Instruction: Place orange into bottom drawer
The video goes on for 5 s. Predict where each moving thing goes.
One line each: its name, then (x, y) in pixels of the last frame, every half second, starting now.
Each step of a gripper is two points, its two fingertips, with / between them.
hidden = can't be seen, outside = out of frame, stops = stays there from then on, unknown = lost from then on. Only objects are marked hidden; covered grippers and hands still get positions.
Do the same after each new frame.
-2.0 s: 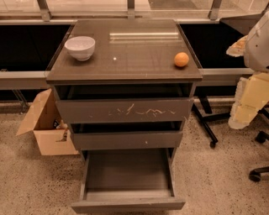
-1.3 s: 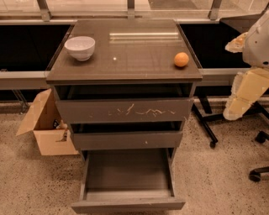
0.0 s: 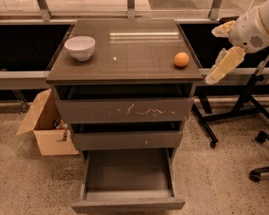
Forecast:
orange: (181, 60) (181, 60) (181, 60) (181, 60) (181, 60) (181, 60) (179, 61) (179, 60) (173, 57) (165, 60) (159, 75)
robot gripper: (209, 81)/(213, 32) (199, 79)/(205, 33) (186, 75)/(198, 35) (178, 72)/(194, 40) (173, 71)/(191, 45) (170, 69)/(187, 49) (170, 64)/(177, 54) (171, 62)/(177, 53) (165, 60)/(169, 50) (157, 65)/(160, 53) (151, 81)/(154, 68)

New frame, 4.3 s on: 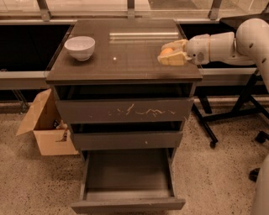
orange: (167, 55) (161, 70) (155, 86) (151, 98) (151, 104) (153, 118) (156, 136) (156, 141) (158, 150) (159, 158) (158, 159)
robot gripper: (159, 59)/(163, 48) (153, 75)/(156, 63) (147, 92)/(149, 79) (143, 105)/(145, 91) (144, 111)/(145, 97) (146, 125)/(147, 112) (149, 143)/(150, 129) (150, 148)/(151, 134) (152, 157)/(153, 144) (153, 164)/(154, 152) (152, 165)/(152, 153)

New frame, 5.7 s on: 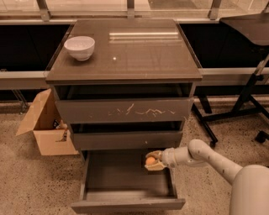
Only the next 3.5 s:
orange: (151, 162) (149, 162) (145, 164) (142, 167) (141, 170) (141, 173) (142, 173) (144, 177)
robot gripper: (146, 167)/(147, 156) (144, 167)/(144, 157) (140, 169)/(141, 159) (137, 172)/(138, 162) (137, 175)/(138, 165) (136, 177)/(138, 168) (137, 178)/(139, 168) (141, 184)/(145, 162)

